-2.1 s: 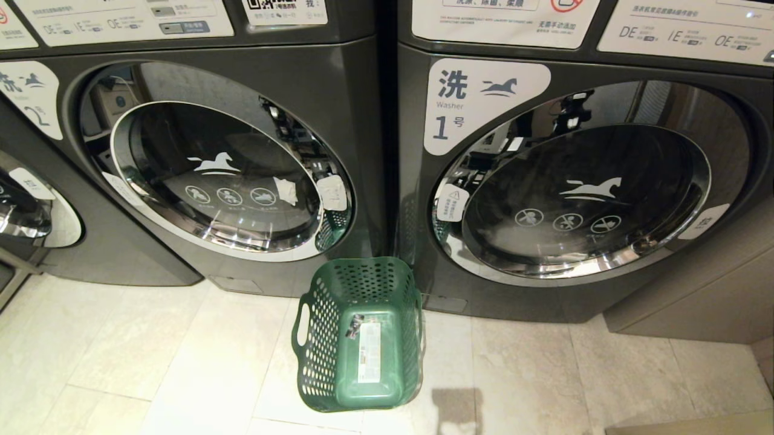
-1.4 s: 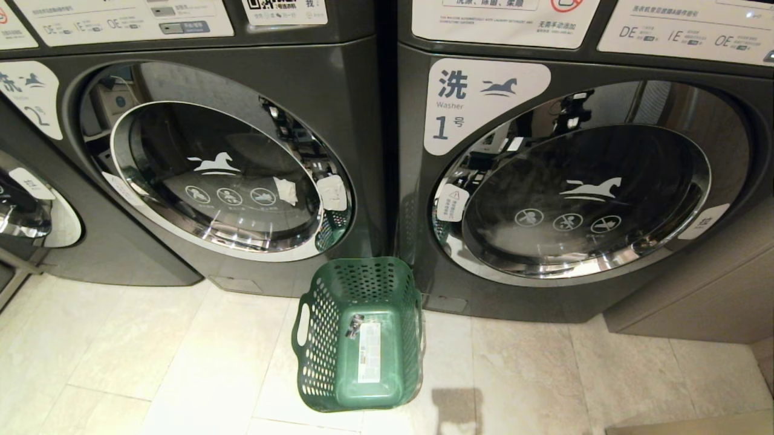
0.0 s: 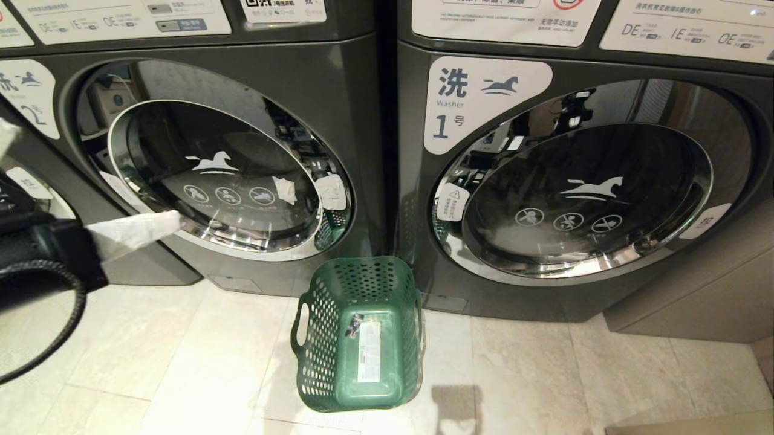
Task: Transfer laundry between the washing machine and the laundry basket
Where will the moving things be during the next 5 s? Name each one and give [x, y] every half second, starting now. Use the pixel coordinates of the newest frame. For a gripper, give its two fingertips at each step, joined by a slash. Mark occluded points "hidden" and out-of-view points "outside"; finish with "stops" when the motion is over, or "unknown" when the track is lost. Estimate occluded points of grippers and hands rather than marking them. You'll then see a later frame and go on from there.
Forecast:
robot's left gripper: [179, 219]/[181, 219] [254, 241]/[256, 242] [270, 243]/[271, 244] [281, 230]/[282, 231] [283, 216]/[296, 226] [289, 203]/[311, 222] [297, 206]/[321, 228] [309, 196]/[333, 220] [313, 198]/[337, 220] [308, 196]/[334, 217] [306, 196]/[332, 216]

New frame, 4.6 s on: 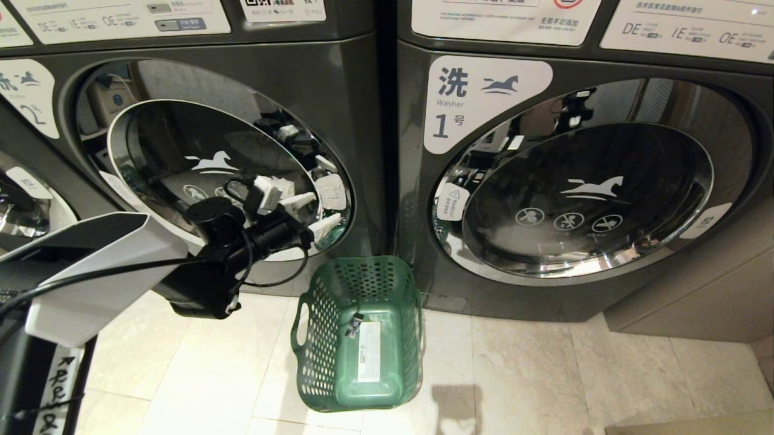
robot's left gripper: [308, 196]/[334, 217] [306, 196]/[333, 215] [311, 191]/[337, 210] [316, 189]/[342, 207] [322, 194]/[345, 214] [330, 198]/[349, 222] [342, 204]/[357, 232] [347, 213]/[358, 244] [348, 218]/[357, 251] [342, 217]/[354, 248] [311, 216]/[325, 243]

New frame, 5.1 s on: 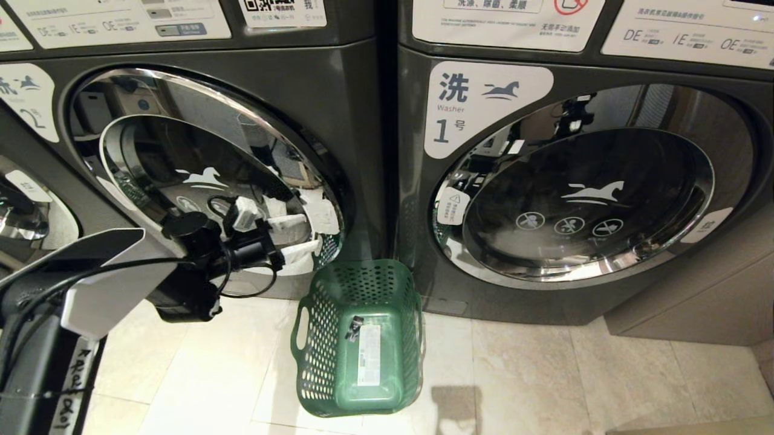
round washing machine door with chrome rim: [204, 175] [197, 183] [189, 191] [183, 197] [173, 208] [150, 228] [120, 251] [92, 269] [79, 278] stops
robot's left gripper: [301, 219]/[315, 245] [289, 218]/[304, 244] [246, 222]/[268, 245] [74, 140]/[119, 147] [9, 116]/[61, 121] [0, 114]/[36, 114] outside [36, 200]/[40, 200] [26, 233]/[30, 233] [47, 255]/[51, 255] [28, 278]/[32, 278]

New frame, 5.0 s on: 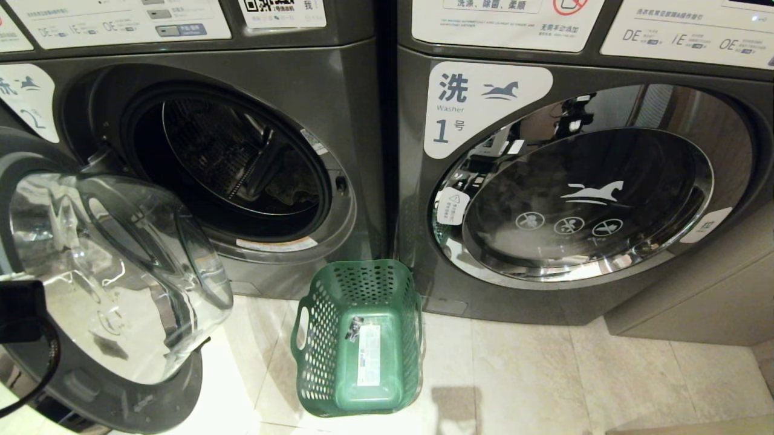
round washing machine door with chrome rim: [79, 278] [72, 282] [56, 289] [46, 292] [36, 295] [27, 296] [18, 297] [10, 297] [5, 297] stops
robot's left gripper: [28, 278]/[32, 278] outside/[1, 287] outside outside outside outside outside outside stops

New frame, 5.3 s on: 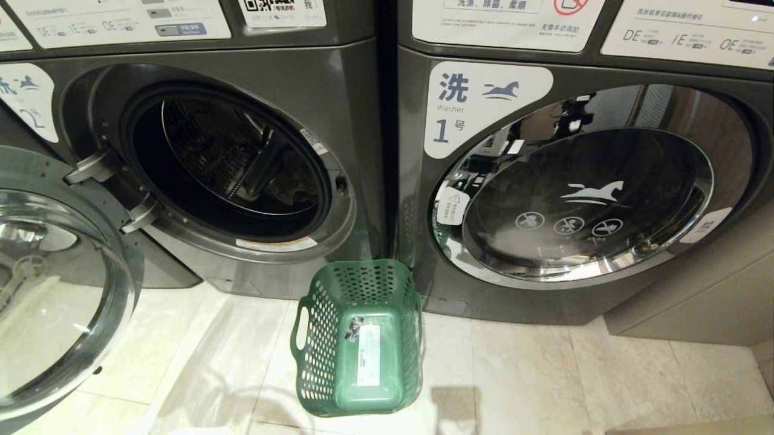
round washing machine door with chrome rim: [1, 296] [1, 296] [1, 296] [1, 296] [1, 296] [1, 296] [1, 294] [14, 289] [42, 289] [61, 288] [120, 248]
robot's left gripper: outside outside [109, 260]/[111, 260] [149, 285]/[151, 285] [152, 300]/[154, 300] [143, 308]/[145, 308] [139, 327]/[141, 327] [139, 330]/[141, 330] stops

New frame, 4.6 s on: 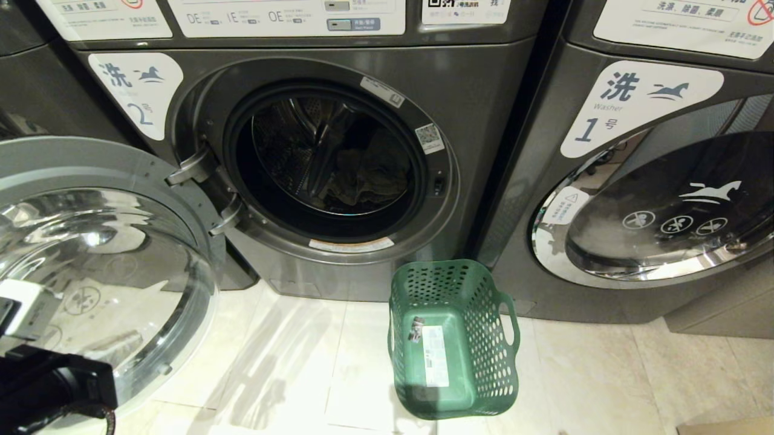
round washing machine door with chrome rim: [64, 288] [134, 238] [204, 188] [256, 152] [247, 146] [175, 180] [96, 257] [16, 335] hidden hidden hidden
robot's left gripper: [137, 335]/[140, 336] [138, 334]/[140, 334] [137, 332]/[139, 333] [138, 337]/[141, 338] [140, 342]/[142, 342] [141, 343]/[143, 344] [141, 344]/[143, 345] [143, 353]/[145, 354] [138, 348]/[140, 349] [134, 347]/[136, 348] [131, 349]/[133, 349]

